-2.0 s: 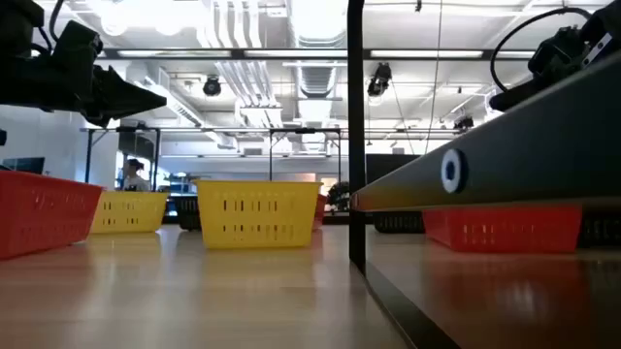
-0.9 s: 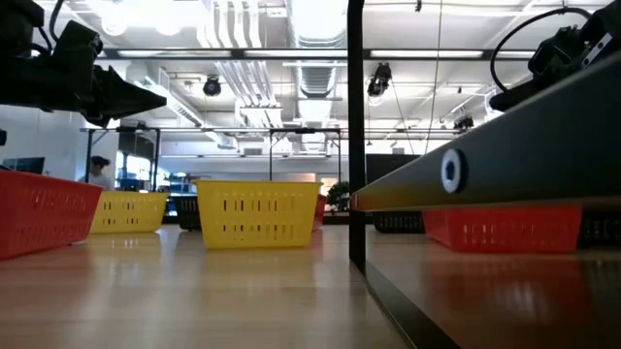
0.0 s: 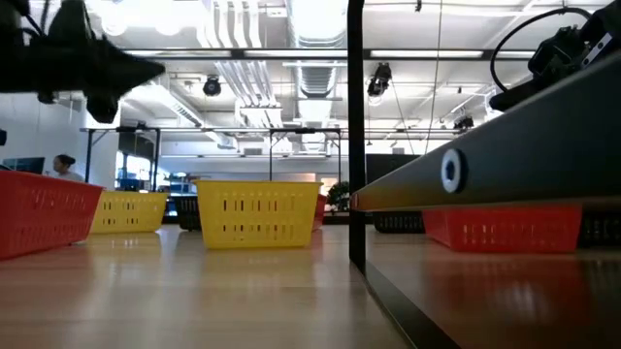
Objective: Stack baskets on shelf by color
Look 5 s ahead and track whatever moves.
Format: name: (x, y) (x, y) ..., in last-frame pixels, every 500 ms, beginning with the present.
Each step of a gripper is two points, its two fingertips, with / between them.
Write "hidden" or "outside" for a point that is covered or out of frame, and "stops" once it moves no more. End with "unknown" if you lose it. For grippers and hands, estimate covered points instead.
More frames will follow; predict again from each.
yellow plastic basket: (257, 213) (257, 213) (257, 213) (257, 213) (257, 213) (257, 209) (274, 173) (365, 77) (455, 0) (517, 8) (514, 41)
robot's left gripper: (168, 74)/(168, 74) (205, 43)/(205, 43) (259, 81)/(259, 81) (304, 89)/(305, 80) (266, 174)/(274, 162) (248, 232)/(256, 227) (249, 182)/(249, 182) outside outside outside outside

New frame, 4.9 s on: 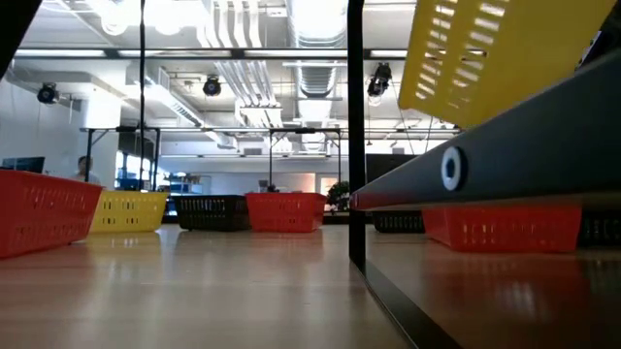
yellow plastic basket: (509, 41) (534, 41) (528, 61) (537, 76) (551, 74) (553, 73) (543, 63) hidden hidden (534, 39) (534, 39)
black metal-framed shelf: (495, 160) (495, 160) (488, 160) (483, 160) (482, 160) (482, 160) (474, 162) (469, 164) (465, 165) (448, 165) (443, 165)
robot's left gripper: outside outside outside outside outside outside (481, 105)/(493, 84) (477, 109)/(478, 107) (443, 94)/(444, 93) (423, 100)/(424, 99) (425, 77)/(441, 55)

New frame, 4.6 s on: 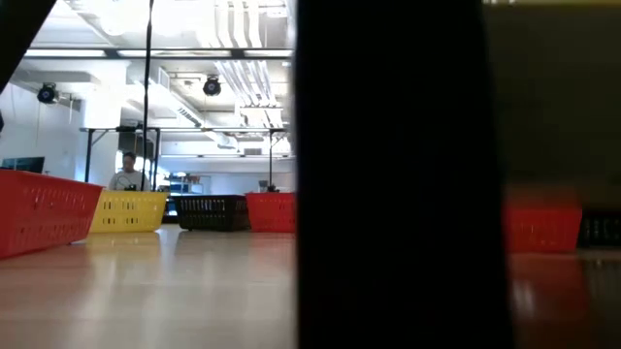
robot's left gripper: (422, 102)/(423, 101) (429, 50)/(446, 20) (317, 31)/(329, 15) (292, 149)/(296, 145) (280, 193)/(281, 194) (291, 199)/(291, 199) (326, 117)/(326, 117) (353, 61)/(353, 61) (357, 56)/(357, 56) (361, 9)/outside outside
robot's right gripper: (489, 145)/(489, 146) (487, 139)/(487, 140) (491, 103)/(491, 103) (472, 70)/(472, 70) (451, 57)/(451, 57) (427, 84)/(427, 85) (427, 84)/(433, 89) (378, 91)/(391, 104) (374, 114)/(377, 117) (402, 96)/(402, 96) (518, 29)/(518, 30)

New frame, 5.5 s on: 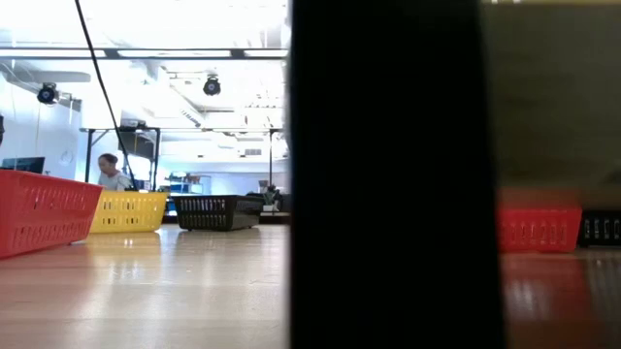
robot's left gripper: outside outside outside outside outside outside outside (291, 16)/outside (314, 53)/(325, 22) (324, 47)/(336, 18) (308, 35)/(316, 9)
robot's right gripper: outside outside outside outside outside outside (513, 61)/(515, 70) (419, 129)/(426, 133) (402, 201)/(408, 201) (402, 206)/(403, 206) (437, 117)/(437, 117)

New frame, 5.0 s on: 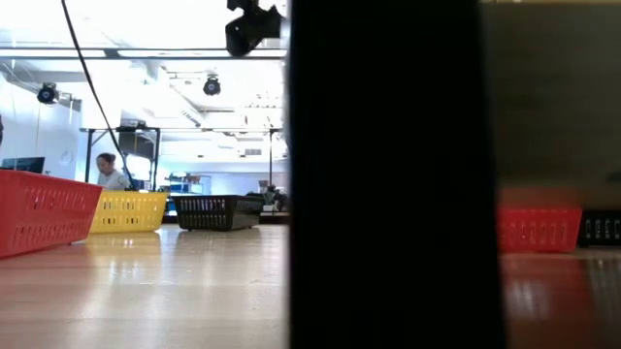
yellow plastic basket: (122, 211) (122, 211) (122, 211) (122, 211) (122, 211) (122, 211) (122, 211) (122, 211) (122, 211) (122, 211) (131, 200)
robot's left gripper: (308, 35)/(316, 9) (294, 13)/outside (295, 5)/outside (296, 3)/outside outside outside (285, 12)/outside (145, 83)/(155, 72) (106, 156)/(121, 155) (109, 190)/(121, 193) (91, 205)/(94, 206)
robot's right gripper: (437, 117)/(437, 117) (560, 41)/(559, 41) outside outside outside outside outside outside (461, 61)/(461, 63) (448, 59)/(450, 62) (450, 46)/(451, 48)

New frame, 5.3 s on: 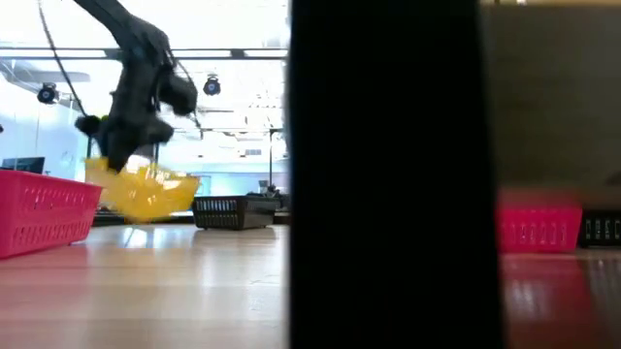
yellow plastic basket: (141, 189) (236, 116) (273, 108) (308, 100) (328, 95) hidden hidden hidden hidden hidden hidden
robot's left gripper: (109, 173)/(109, 173) (199, 123)/(199, 123) (257, 118)/(257, 118) (270, 102)/(270, 102) (288, 83)/(299, 67) (295, 49)/(307, 19) (258, 52)/(268, 24) (247, 50)/(255, 19) (246, 46)/(252, 14) stops
robot's right gripper: (429, 46)/(432, 49) (359, 67)/(371, 75) (313, 82)/(331, 89) (338, 95)/(343, 95) (356, 107)/(356, 107) (389, 122)/(389, 122) (393, 65)/(393, 65) outside (401, 60)/(401, 61) (403, 109)/(403, 110) (393, 60)/(386, 76)

